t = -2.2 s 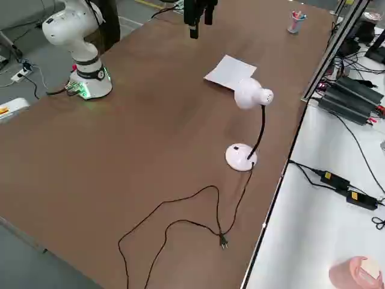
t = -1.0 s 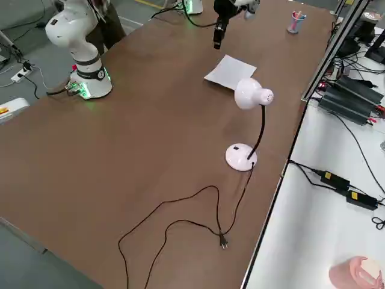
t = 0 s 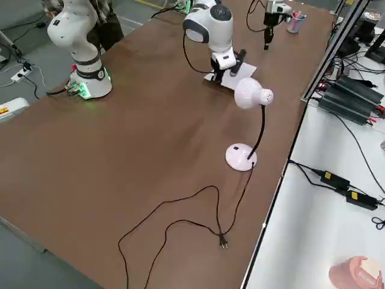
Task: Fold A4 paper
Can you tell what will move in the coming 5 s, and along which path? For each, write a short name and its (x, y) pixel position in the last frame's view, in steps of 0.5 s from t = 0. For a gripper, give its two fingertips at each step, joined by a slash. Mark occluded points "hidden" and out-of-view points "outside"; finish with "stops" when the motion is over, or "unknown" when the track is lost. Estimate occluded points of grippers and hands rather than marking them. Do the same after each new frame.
left gripper: (215, 84)/(218, 81) (209, 85)/(212, 83) (210, 86)/(213, 84) (210, 88)/(213, 85) (210, 88)/(213, 86) (211, 88)/(213, 87) (212, 88)/(214, 87) (214, 85)/(215, 84) (216, 82)/(217, 80) (218, 76)/(219, 75) (221, 70)/(222, 69)
right gripper: (265, 49)/(267, 48) (257, 60)/(259, 59) (254, 64)/(255, 63) (251, 67)/(252, 66) stops

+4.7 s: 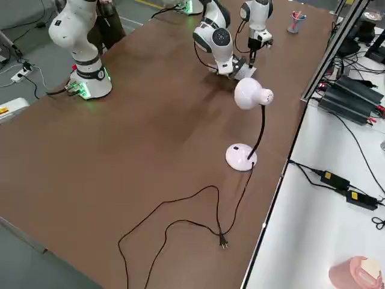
white sheet of paper: (234, 69) (236, 67) (237, 65) (238, 64) (239, 62) (239, 64) (237, 65) stops
left gripper: (218, 73)/(220, 72) (222, 67)/(223, 66) (223, 66)/(224, 65) (221, 67)/(222, 66) (219, 69)/(220, 68) (218, 70)/(219, 69) (217, 71)/(218, 70) (218, 72)/(220, 70) (224, 72)/(226, 70) (228, 76)/(229, 75) (232, 79)/(233, 78)
right gripper: (250, 69)/(251, 67) (251, 69)/(252, 67) (251, 68)/(252, 67) (251, 66)/(252, 65) (251, 65)/(252, 64) (254, 62)/(256, 61) (262, 57)/(264, 56) (274, 50)/(275, 48) (286, 43)/(282, 37) (300, 31)/(295, 26) outside

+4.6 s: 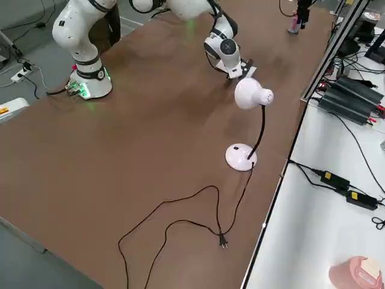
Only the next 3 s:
left gripper: (228, 78)/(229, 76) (233, 79)/(235, 78) (239, 80)/(240, 79) (243, 79)/(245, 78) (246, 69)/(247, 68) (238, 65)/(240, 64) (216, 69)/(218, 67)

